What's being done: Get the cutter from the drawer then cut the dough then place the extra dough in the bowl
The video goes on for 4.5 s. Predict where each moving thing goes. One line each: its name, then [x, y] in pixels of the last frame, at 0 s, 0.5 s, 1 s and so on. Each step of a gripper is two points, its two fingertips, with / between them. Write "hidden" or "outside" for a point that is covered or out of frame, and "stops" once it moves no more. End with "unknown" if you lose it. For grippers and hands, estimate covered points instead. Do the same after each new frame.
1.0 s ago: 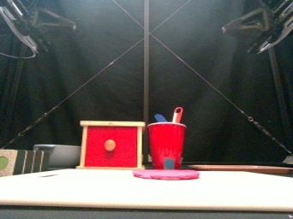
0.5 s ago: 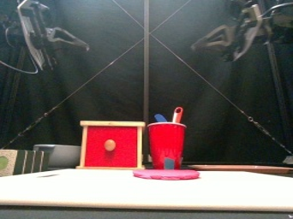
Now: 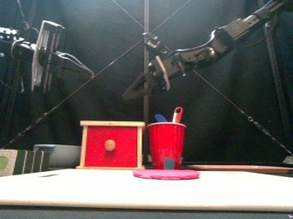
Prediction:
red drawer with wooden knob: [113, 146] [113, 146] [113, 146] [113, 146] [113, 146] [113, 147] [111, 146] [107, 146] [103, 145] [100, 145]
left gripper: [93, 74]/[92, 78] [101, 88]/[99, 94] [109, 112]/[101, 126] [113, 131]/[101, 147] [115, 140]/[105, 153] [118, 143]/[109, 153] [116, 143]/[107, 154] [111, 142]/[101, 154] [106, 141]/[96, 154] [104, 142]/[93, 154]
right gripper: [123, 96]/[125, 99] [111, 120]/[114, 122] stops

